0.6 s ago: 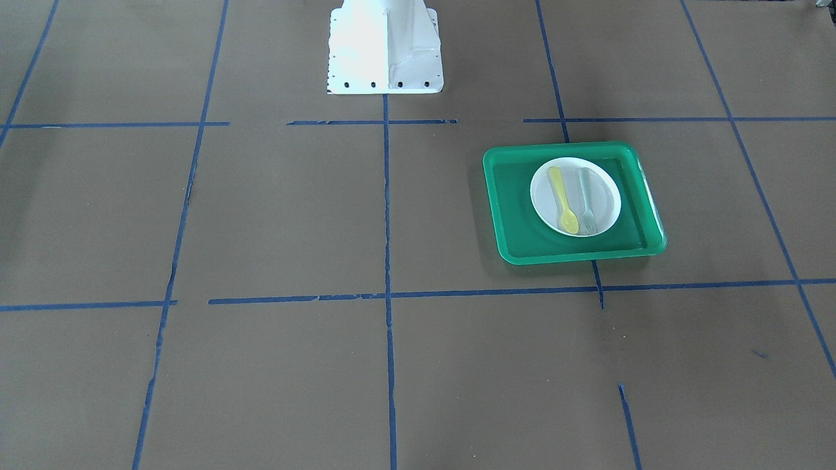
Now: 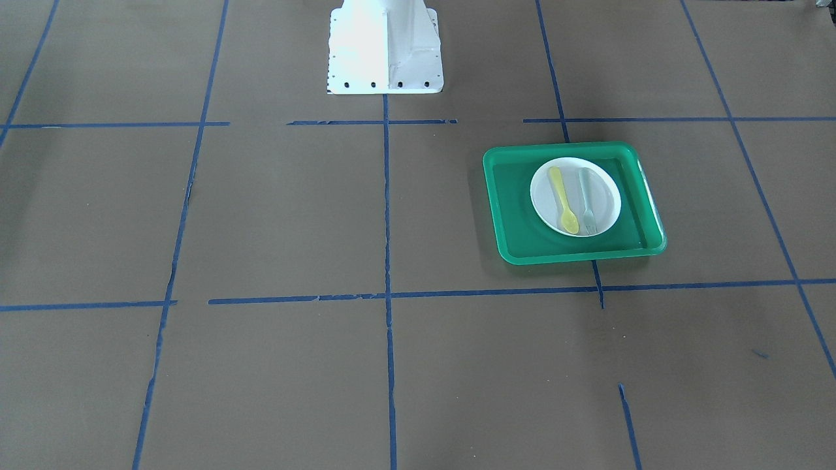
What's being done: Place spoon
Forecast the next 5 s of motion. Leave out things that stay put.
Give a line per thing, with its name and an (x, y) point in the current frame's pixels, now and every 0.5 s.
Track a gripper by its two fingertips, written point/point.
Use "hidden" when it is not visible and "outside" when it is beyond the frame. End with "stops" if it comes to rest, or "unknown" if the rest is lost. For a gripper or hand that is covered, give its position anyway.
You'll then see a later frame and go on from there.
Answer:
yellow plastic spoon: (564, 202) (564, 202) (564, 202) (564, 202) (564, 202) (564, 202) (564, 202) (553, 202) (532, 202) (526, 205) (522, 207)
black robot gripper: outside outside outside (576, 192)/(615, 192) (550, 196)/(581, 196) (554, 198)/(576, 198) (559, 199)/(571, 199) (548, 199)/(556, 199) (526, 197)/(534, 197) (569, 197)/(592, 198) (620, 198)/(661, 199)

